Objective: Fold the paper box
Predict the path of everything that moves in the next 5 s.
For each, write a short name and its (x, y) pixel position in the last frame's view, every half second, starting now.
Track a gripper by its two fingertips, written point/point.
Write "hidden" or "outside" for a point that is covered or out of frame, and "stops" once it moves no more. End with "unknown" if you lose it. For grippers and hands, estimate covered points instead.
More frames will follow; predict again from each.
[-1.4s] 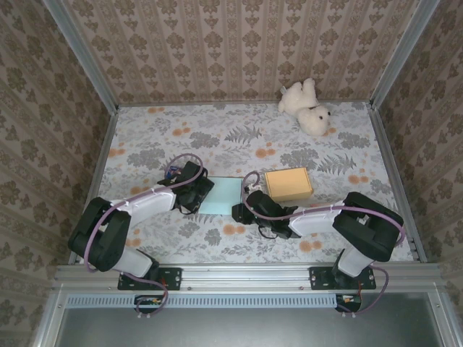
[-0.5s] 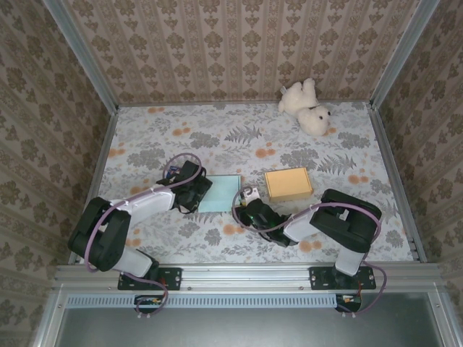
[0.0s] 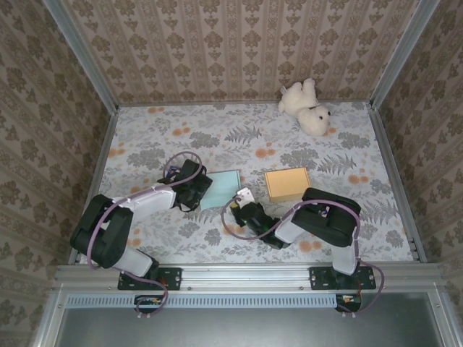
robot's left gripper: (196, 201)/(206, 185) (195, 200)/(205, 185) (196, 200)/(205, 185) (195, 200)/(204, 184) (195, 200)/(205, 184) (196, 200)/(205, 184) (197, 203)/(207, 187) (190, 211)/(206, 194) (190, 170)/(211, 164) (205, 170)/(222, 166) (214, 171)/(229, 167)
robot's right gripper: (235, 203)/(243, 199) (236, 200)/(246, 196) (241, 199)/(248, 198) (240, 192)/(245, 192) (239, 194)/(244, 193) (222, 201)/(225, 200) (223, 196)/(227, 195) (247, 188)/(248, 188) (243, 182)/(244, 182) stops

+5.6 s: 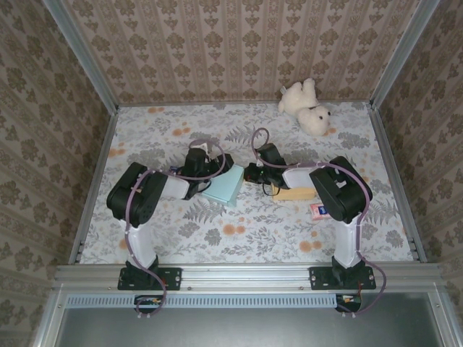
robot's left gripper: (221, 165)/(233, 160) (221, 167)/(235, 163) (221, 168)/(235, 163) (216, 172)/(231, 167) (203, 188)/(219, 183) (203, 195)/(219, 190) (206, 197)/(222, 193) (210, 198)/(227, 195) (210, 199)/(228, 195) (210, 197)/(227, 193) (203, 193)/(220, 188)
robot's right gripper: (244, 176)/(244, 176) (245, 174)/(245, 174) (247, 177)/(247, 177) (251, 183)/(251, 183) (250, 201)/(251, 201) (241, 215)/(241, 215) (238, 213)/(238, 213) (236, 212)/(236, 212) stops

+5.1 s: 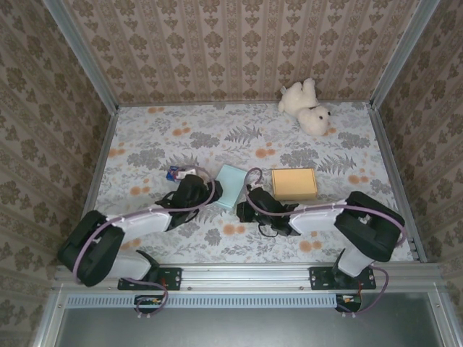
robot's left gripper: (200, 192)/(217, 186) (198, 202)/(215, 197) (203, 206)/(219, 199) (214, 199)/(229, 191) (210, 188)/(224, 179) (207, 181)/(221, 172) (199, 179)/(214, 170) (160, 176)/(179, 169) (128, 210)/(149, 204) (132, 214)/(154, 211) (133, 214)/(155, 212)
robot's right gripper: (238, 208)/(240, 208) (245, 174)/(259, 171) (234, 167)/(248, 162) (230, 171)/(243, 166) (239, 179)/(251, 177) (240, 183)/(252, 182) (243, 176)/(257, 175) (286, 162)/(305, 162) (326, 165)/(356, 172) (350, 166)/(374, 180) (336, 160)/(361, 170)

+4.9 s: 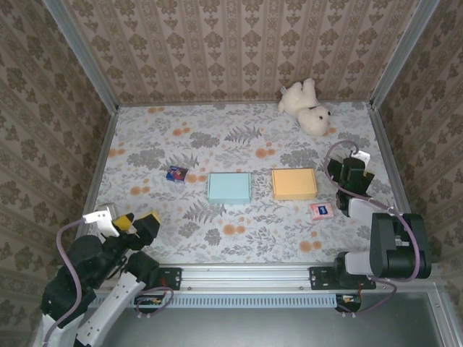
robot's left gripper: (133, 214)/(155, 211) (131, 214)/(154, 211) (129, 214)/(152, 210) (145, 201)/(169, 193) (102, 197)/(124, 179) (128, 174)/(153, 169) (136, 164)/(161, 162) stops
robot's right gripper: (337, 162)/(362, 172) (326, 154)/(351, 161) (309, 161)/(333, 161) stops

